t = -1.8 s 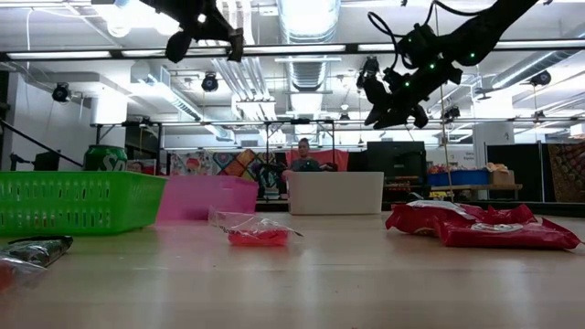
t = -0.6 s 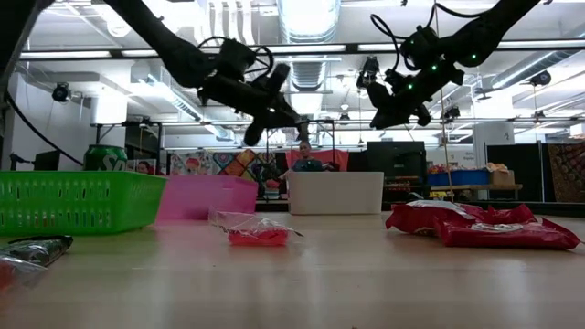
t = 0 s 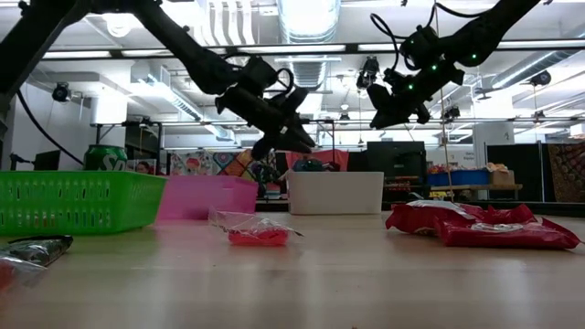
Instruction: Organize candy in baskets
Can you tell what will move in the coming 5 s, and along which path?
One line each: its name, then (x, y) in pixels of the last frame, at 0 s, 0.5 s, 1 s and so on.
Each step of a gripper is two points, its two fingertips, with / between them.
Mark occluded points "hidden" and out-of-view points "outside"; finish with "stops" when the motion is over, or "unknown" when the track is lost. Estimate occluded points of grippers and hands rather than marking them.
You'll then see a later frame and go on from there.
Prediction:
red KitKat bar: (501, 218) (501, 218) (501, 218) (501, 218) (501, 218) (505, 218) (512, 216) (483, 194) (360, 141) hidden hidden
robot's left gripper: (309, 147)/(313, 143) (318, 77)/(318, 71) (258, 8)/outside (202, 16)/(199, 4) (202, 28)/(200, 16) (206, 29)/(205, 18) (214, 43)/(214, 32) (217, 49)/(217, 39) (202, 57)/(202, 49) (168, 54)/(167, 49) (151, 69)/(150, 64)
robot's right gripper: (372, 125)/(375, 126) (355, 127)/(357, 131) (391, 129)/(394, 135) (475, 159)/(479, 161) (477, 155)/(491, 163) (489, 217)/(501, 219) (485, 238)/(494, 236) (466, 224)/(467, 223) (322, 127)/(323, 128) (245, 121)/(247, 122) (213, 136)/(219, 138)

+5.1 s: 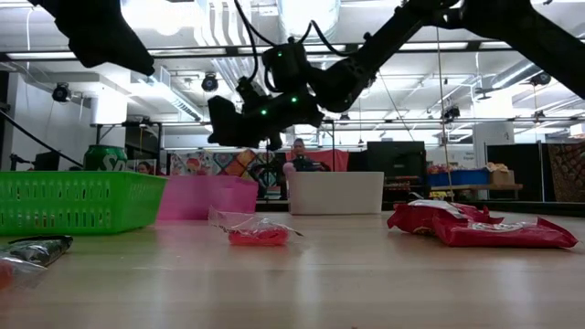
robot's left gripper: (150, 69)/(150, 64) (137, 78)/(136, 70) (42, 95)/(36, 80) outside outside outside outside outside outside outside outside
robot's right gripper: (213, 139)/(221, 142) (214, 115)/(224, 121) (281, 81)/(283, 91) (302, 92)/(303, 98) (307, 81)/(306, 87) (309, 81)/(308, 87) (309, 80)/(309, 87) (309, 80)/(309, 87) (305, 68)/(306, 77) stops

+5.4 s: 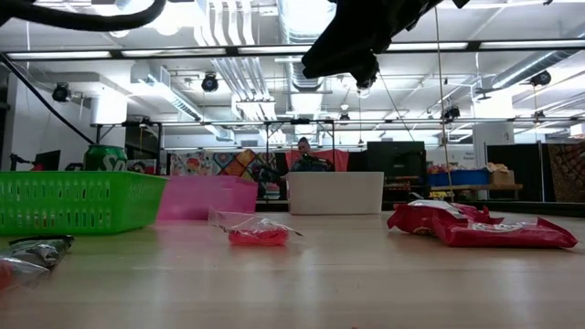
robot's right gripper: (305, 65)/(305, 74) (304, 63)/(305, 74) (305, 65)/(306, 75) (305, 81)/(304, 89) (257, 34)/(251, 45) (270, 39)/(263, 50) (259, 10)/(254, 24) outside outside outside outside

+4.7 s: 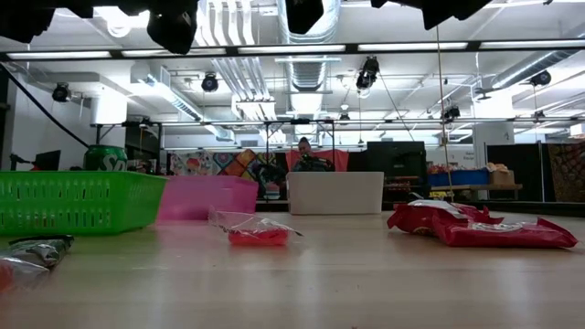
red candy in clear wrapper: (255, 230) (255, 230) (255, 230) (255, 230) (255, 230) (255, 230) (256, 231) (256, 229) (234, 193) (184, 108) (98, 164)
robot's left gripper: outside outside (201, 29)/(197, 8) (199, 49)/(198, 33) (209, 62)/(206, 45) (246, 112)/(245, 107) (262, 203)/(259, 208) (246, 226)/(242, 230) (251, 197)/(251, 197) (183, 112)/(183, 112) (83, 167)/(83, 167)
robot's right gripper: outside outside (316, 111)/(316, 110) (332, 144)/(336, 144) (320, 122)/(329, 127) (323, 68)/(327, 80) (328, 55)/(330, 70) (330, 55)/(332, 71) (333, 60)/(335, 75) stops

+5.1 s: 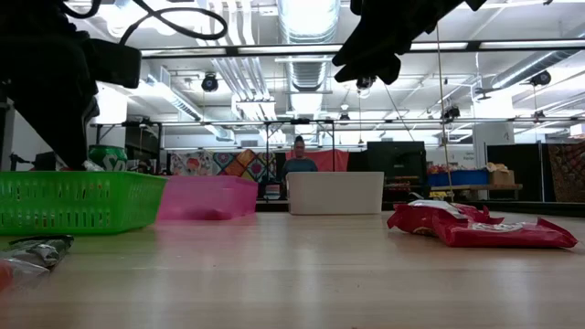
red candy in clear wrapper: (80, 175) (77, 206) hidden hidden hidden hidden hidden hidden hidden hidden hidden
red candy in clear wrapper: hidden hidden hidden hidden hidden hidden hidden hidden hidden (303, 79) (197, 75)
robot's left gripper: (80, 172)/(80, 172) (71, 167)/(69, 168) (130, 122)/(127, 118) (176, 98)/(174, 94) (195, 81)/(193, 79) (203, 70)/(200, 67) (205, 67)/(203, 63) (206, 67)/(204, 63) (208, 64)/(206, 60) (197, 57)/(195, 52) (172, 35)/(173, 31)
robot's right gripper: (335, 64)/(337, 79) (345, 85)/(350, 101) (405, 173)/(414, 179) (525, 173)/(530, 181) outside outside outside (560, 191)/(560, 191) (412, 111)/(412, 111) (285, 61)/(285, 61) (197, 64)/(197, 64)

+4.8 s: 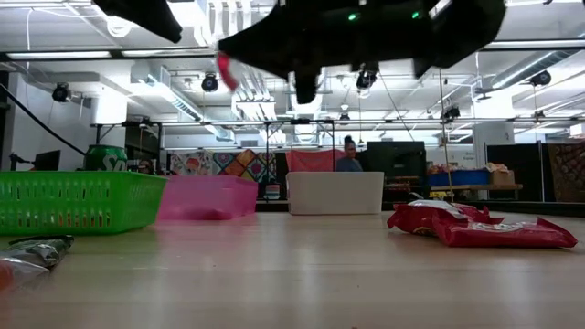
red candy in clear wrapper: (228, 68) (152, 85) (125, 135) hidden hidden hidden hidden hidden hidden hidden hidden
robot's left gripper: (178, 38)/(178, 32) (168, 41)/(169, 37) (145, 49)/(146, 45) (138, 58)/(138, 53) (119, 66)/(119, 59) (150, 52)/(149, 43) (191, 67)/(190, 66) (193, 59)/(190, 60) (184, 65)/(183, 65) (197, 50)/(196, 50) (199, 53)/(199, 52)
robot's right gripper: (224, 50)/(224, 50) (154, 65)/(154, 65) (121, 110)/(123, 111) (116, 129)/(136, 137) (165, 122)/(180, 127) (285, 110)/(287, 118) (414, 157)/(412, 152) (422, 183)/(429, 171) (405, 184)/(420, 181) (393, 221)/(413, 220) (400, 224)/(405, 223)

